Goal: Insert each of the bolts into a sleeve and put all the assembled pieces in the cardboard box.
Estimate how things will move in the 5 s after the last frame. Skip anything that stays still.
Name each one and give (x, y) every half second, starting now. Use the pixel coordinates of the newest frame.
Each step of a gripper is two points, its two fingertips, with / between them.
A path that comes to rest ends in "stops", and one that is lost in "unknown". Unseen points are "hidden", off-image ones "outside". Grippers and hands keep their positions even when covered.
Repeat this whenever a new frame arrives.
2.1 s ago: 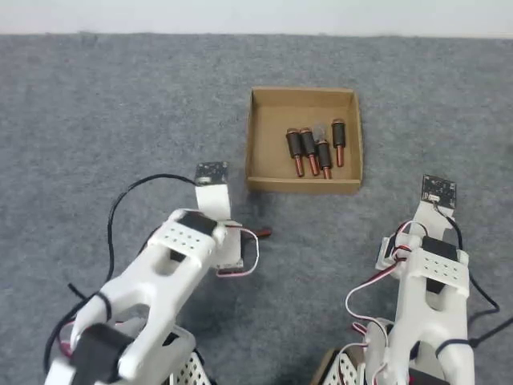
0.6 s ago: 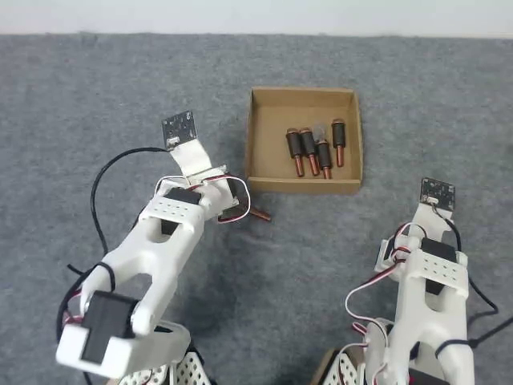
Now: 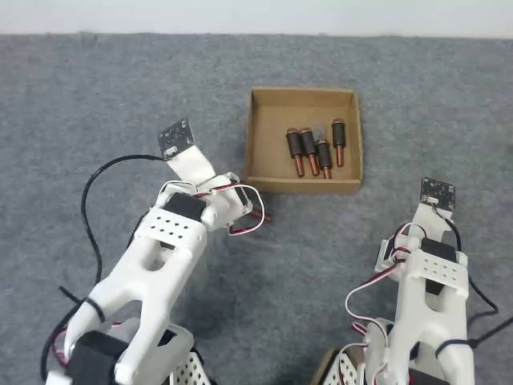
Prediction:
copper bolt: (248, 209) (248, 209) (244, 213) (236, 219) (228, 225) (228, 225) (204, 219) (180, 226) (175, 230) stops
black sleeve: hidden hidden hidden hidden hidden hidden hidden (393, 214) (406, 169) (384, 161) (353, 164)
left gripper: (223, 209)/(237, 197) (223, 208)/(236, 198) (223, 208)/(234, 201) (221, 207)/(234, 205) (220, 207)/(233, 209) (220, 207)/(232, 206) (198, 202)/(209, 201) (171, 209)/(182, 207) (165, 213)/(176, 210) stops
right gripper: (390, 257)/(402, 260) (390, 257)/(402, 260) (390, 257)/(402, 260) (390, 257)/(402, 260) (390, 257)/(402, 260) (390, 257)/(402, 260) (390, 257)/(402, 260) (386, 223)/(400, 224) (398, 170)/(413, 173) (376, 162)/(392, 164) (345, 165)/(361, 166)

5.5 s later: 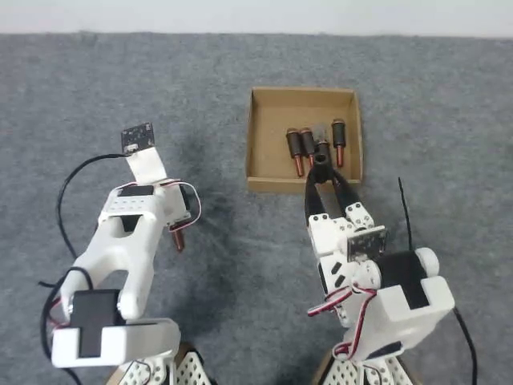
copper bolt: (175, 226) (180, 218) (205, 174) (230, 130) (272, 129) (279, 136) (274, 138) (271, 140) (261, 141) (224, 164) (204, 199)
black sleeve: (321, 168) (322, 169) (319, 175) (312, 178) (300, 183) (290, 185) (286, 185) (282, 185) (283, 185) (285, 190) (290, 189)
left gripper: (165, 210)/(176, 208) (171, 202)/(182, 200) (198, 159)/(209, 157) (223, 116)/(236, 115) (265, 115)/(279, 117) (272, 122)/(286, 124) (267, 125)/(281, 127) (263, 126)/(277, 128) (253, 126)/(267, 128) (216, 148)/(229, 147) (194, 181)/(206, 178)
right gripper: (314, 168)/(330, 168) (314, 170)/(330, 169) (311, 176)/(327, 175) (304, 180)/(320, 178) (292, 187)/(308, 183) (283, 189)/(298, 184) (279, 189)/(294, 184) (275, 189)/(290, 183) (276, 189)/(291, 184) (278, 195)/(293, 189) (283, 194)/(298, 189)

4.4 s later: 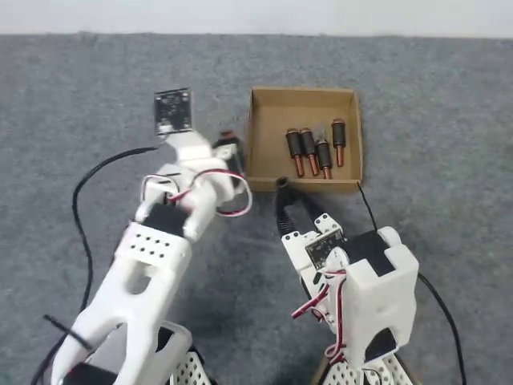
copper bolt: (228, 156) (205, 196) (201, 212) (198, 222) stops
black sleeve: (284, 191) (288, 188) (297, 193) (316, 204) (352, 224) hidden hidden hidden hidden hidden hidden
left gripper: (221, 141)/(234, 140) (195, 177)/(207, 175) (191, 195)/(203, 193) (188, 206)/(200, 204) stops
right gripper: (277, 195)/(292, 189) (281, 193)/(296, 188) (290, 198)/(305, 193) (310, 209)/(324, 205) (345, 229)/(359, 226) (346, 239)/(360, 237) (347, 249)/(361, 247) (344, 248)/(357, 245) (341, 245)/(355, 243) stops

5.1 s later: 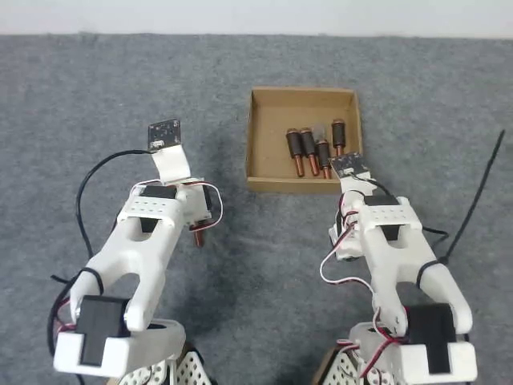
copper bolt: (196, 222) (196, 222) (196, 222) (196, 222) (196, 222) (196, 222) (198, 209) (206, 175) (233, 146) (262, 133) (281, 156)
black sleeve: hidden hidden (346, 150) (344, 95) (314, 150) (301, 173) (292, 186) (286, 195) stops
left gripper: (188, 205)/(200, 204) (188, 205)/(200, 204) (188, 205)/(200, 204) (188, 205)/(200, 204) (188, 205)/(200, 204) (188, 205)/(200, 204) (190, 192)/(202, 190) (199, 159)/(211, 157) (227, 130)/(240, 129) (255, 119)/(270, 120) (273, 144)/(289, 147)
right gripper: (341, 241)/(355, 239) (341, 199)/(355, 197) (339, 153)/(354, 152) (336, 95)/(352, 94) (306, 150)/(322, 148) (293, 174)/(309, 170) (284, 188)/(301, 183) (277, 197)/(294, 192) stops

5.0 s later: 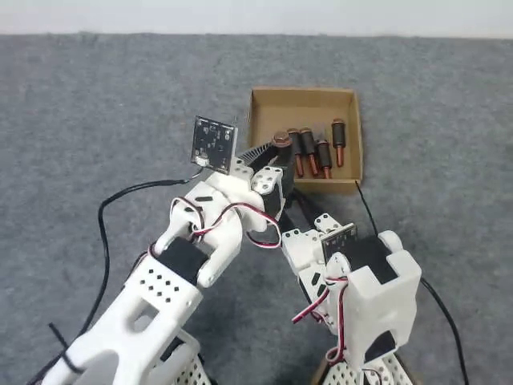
copper bolt: (281, 156) (286, 152) (284, 158) (283, 160) (285, 172) (285, 185) (291, 187) (289, 194) stops
left gripper: (273, 144)/(289, 147) (279, 140)/(294, 143) (277, 145)/(291, 149) (276, 147)/(290, 151) (277, 159)/(292, 163) (277, 173)/(291, 178) (284, 172)/(300, 178) (283, 172)/(305, 179) (284, 172)/(307, 180) (261, 165)/(285, 171) (223, 165)/(244, 167)

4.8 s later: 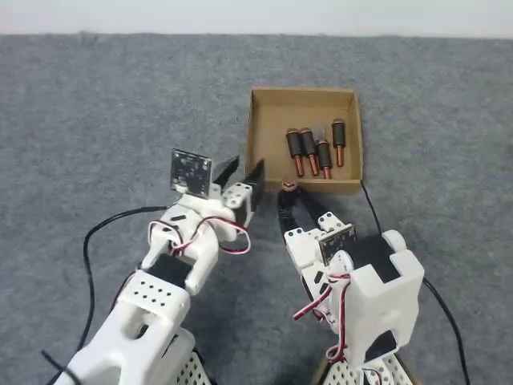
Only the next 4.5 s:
copper bolt: (289, 197) (291, 195) (293, 193) (293, 193) (293, 193) (306, 179) (308, 153) (296, 143) (290, 148) (285, 152)
black sleeve: (289, 195) (291, 193) (293, 192) (293, 192) (293, 192) (306, 178) (308, 151) (296, 139) (288, 142) (282, 145)
left gripper: (239, 156)/(264, 159) (200, 178)/(214, 179) (171, 187)/(179, 187) (163, 181)/(169, 182) (164, 190)/(170, 191) (168, 206)/(173, 206) (169, 212)/(175, 212) stops
right gripper: (281, 196)/(297, 191) (284, 194)/(300, 189) (285, 193)/(302, 188) (285, 193)/(302, 188) (285, 193)/(302, 188) (299, 180)/(316, 176) (300, 152)/(316, 148) (289, 138)/(304, 135) (282, 143)/(296, 139) (276, 148)/(289, 143)

